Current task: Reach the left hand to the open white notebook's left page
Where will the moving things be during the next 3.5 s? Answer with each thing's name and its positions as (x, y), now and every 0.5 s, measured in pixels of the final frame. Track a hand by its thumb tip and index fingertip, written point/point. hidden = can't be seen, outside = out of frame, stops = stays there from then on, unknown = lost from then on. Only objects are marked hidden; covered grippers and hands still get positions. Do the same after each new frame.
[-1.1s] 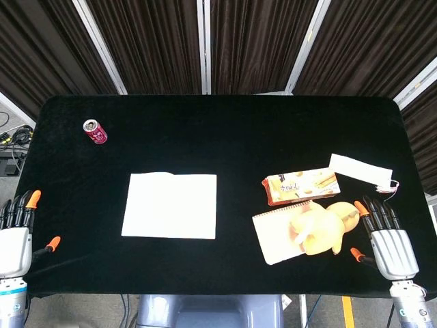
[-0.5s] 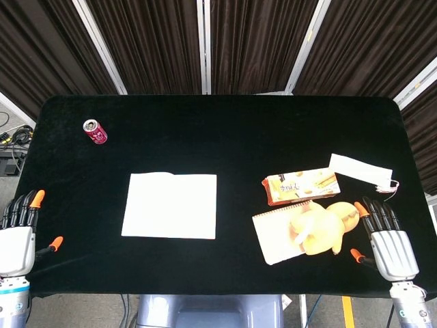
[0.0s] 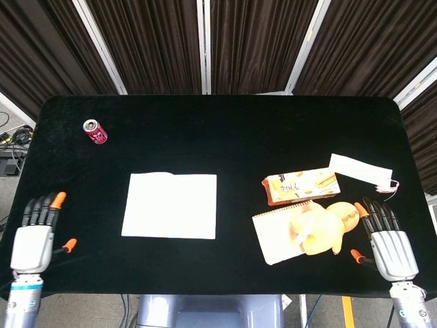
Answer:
white notebook: (171, 206) (171, 206) (171, 206) (171, 206) (171, 205) (172, 204) (174, 200) (182, 198)
left robot hand: (74, 240)/(63, 193) (108, 241)/(111, 198) (130, 237)/(136, 196) (138, 238)/(147, 198) (138, 236)/(147, 197) (138, 233)/(147, 196) (140, 228)/(151, 193) (150, 223)/(163, 189)

